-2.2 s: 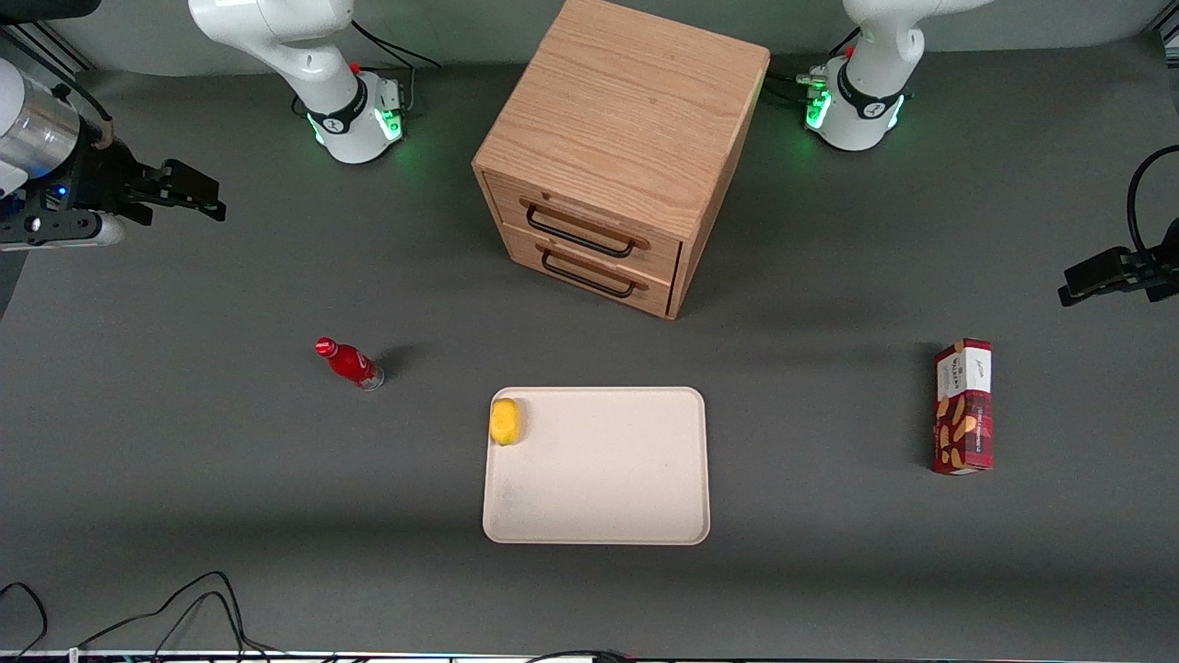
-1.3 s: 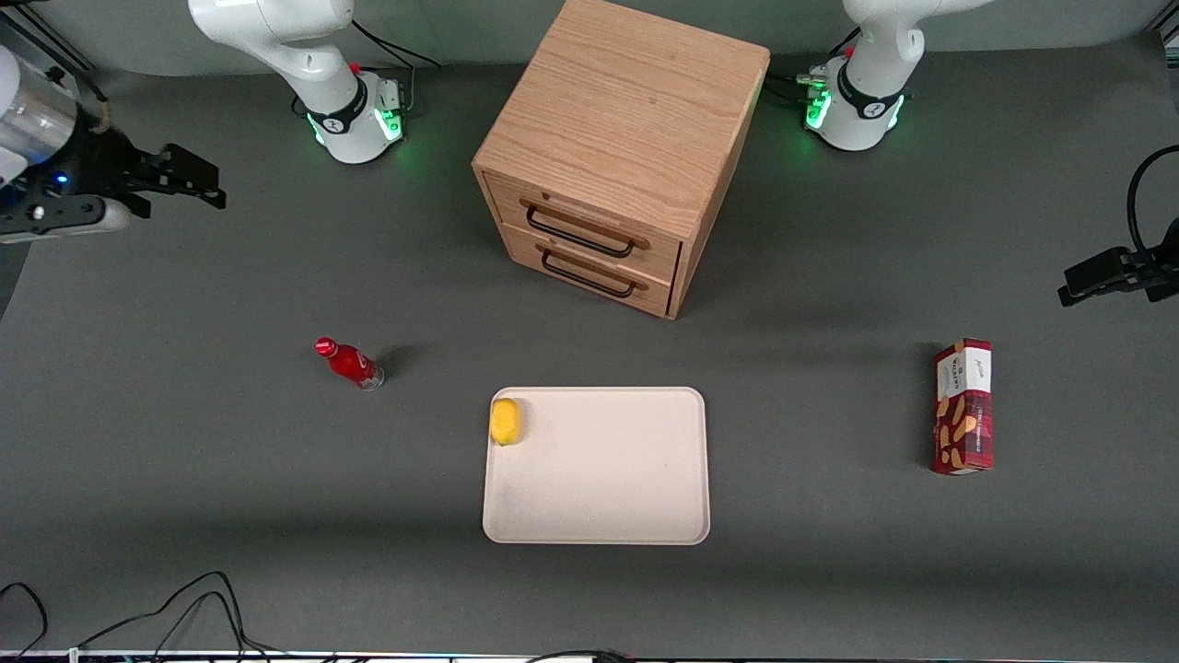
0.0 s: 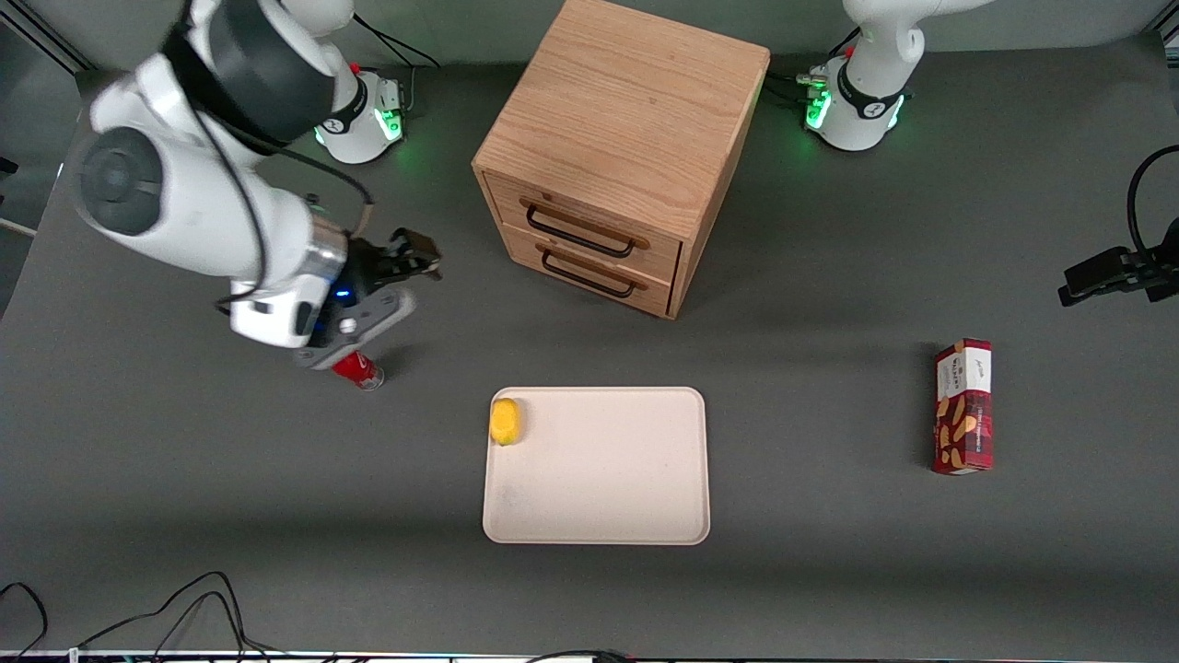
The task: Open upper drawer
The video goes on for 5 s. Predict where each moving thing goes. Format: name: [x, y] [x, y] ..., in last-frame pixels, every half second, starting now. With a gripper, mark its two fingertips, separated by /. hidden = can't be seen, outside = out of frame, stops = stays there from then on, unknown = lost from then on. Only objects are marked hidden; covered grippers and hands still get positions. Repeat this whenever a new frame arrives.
gripper: [375, 313]/[431, 276] [467, 312]/[507, 258] [528, 311]/[557, 255] [549, 297]/[574, 242] [548, 283]/[571, 230] [550, 276]/[573, 223] [551, 276]/[574, 223] [552, 285]/[575, 232] [556, 293]/[580, 241] [557, 297]/[581, 245] [546, 316]/[572, 265]

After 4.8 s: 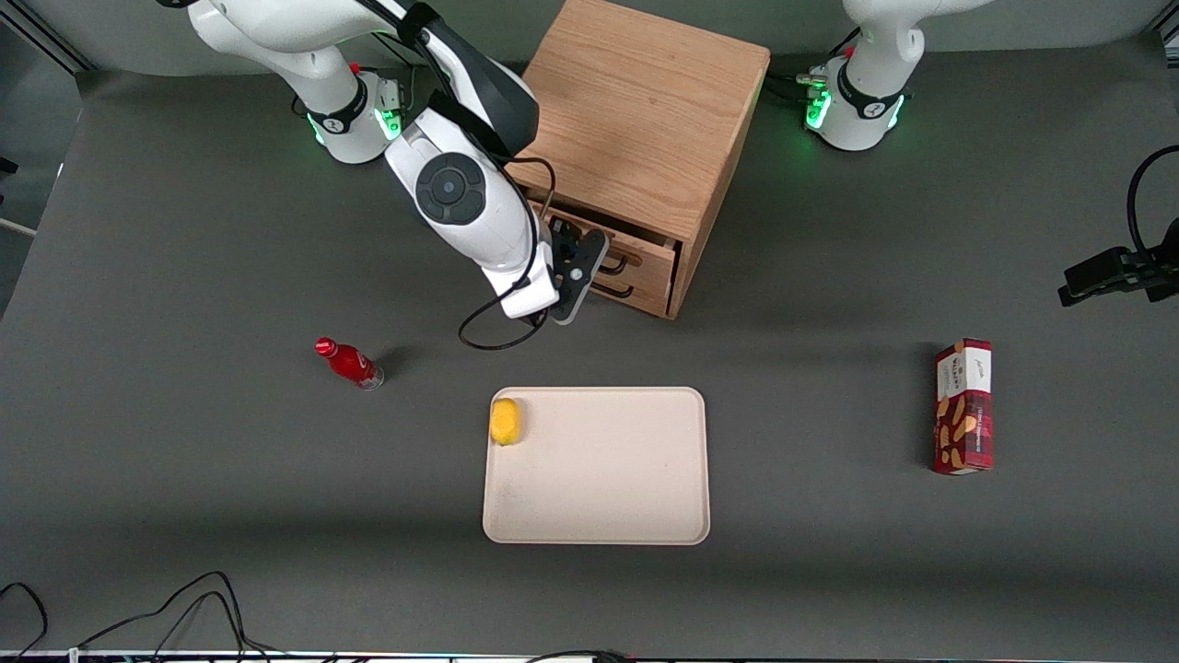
wooden upper drawer with black handle: [606, 171] [599, 185] [593, 200] [587, 215] [580, 230] [574, 245] [566, 259] [560, 273] [553, 291] stops
gripper: [549, 309]/[575, 258] [540, 325]/[567, 275] [531, 343]/[559, 293] [523, 358]/[553, 307] [510, 377]/[542, 327] [499, 396]/[531, 345] [491, 413]/[524, 362] [485, 427]/[520, 376] [471, 448]/[507, 396] [463, 455]/[500, 404] [456, 449]/[493, 396]

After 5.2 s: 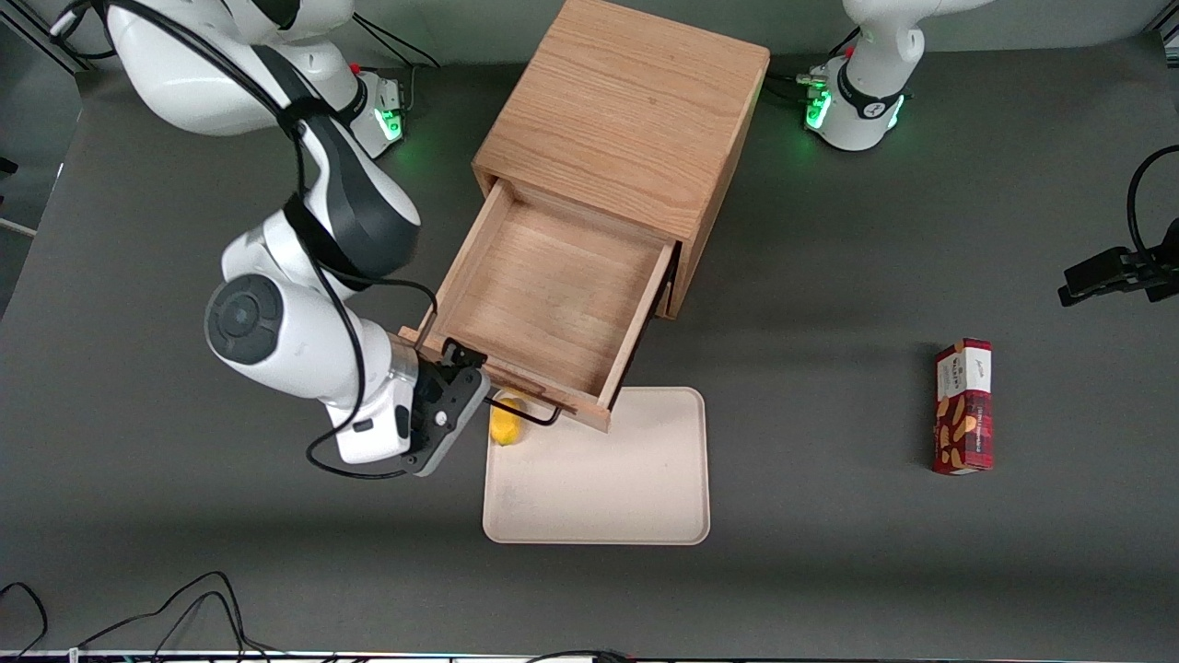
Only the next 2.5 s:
gripper: [445, 440]/[484, 384] [382, 373]/[428, 316] [263, 292]/[327, 262] [166, 251]/[231, 249] [139, 240]/[210, 232] [137, 247]/[204, 241]

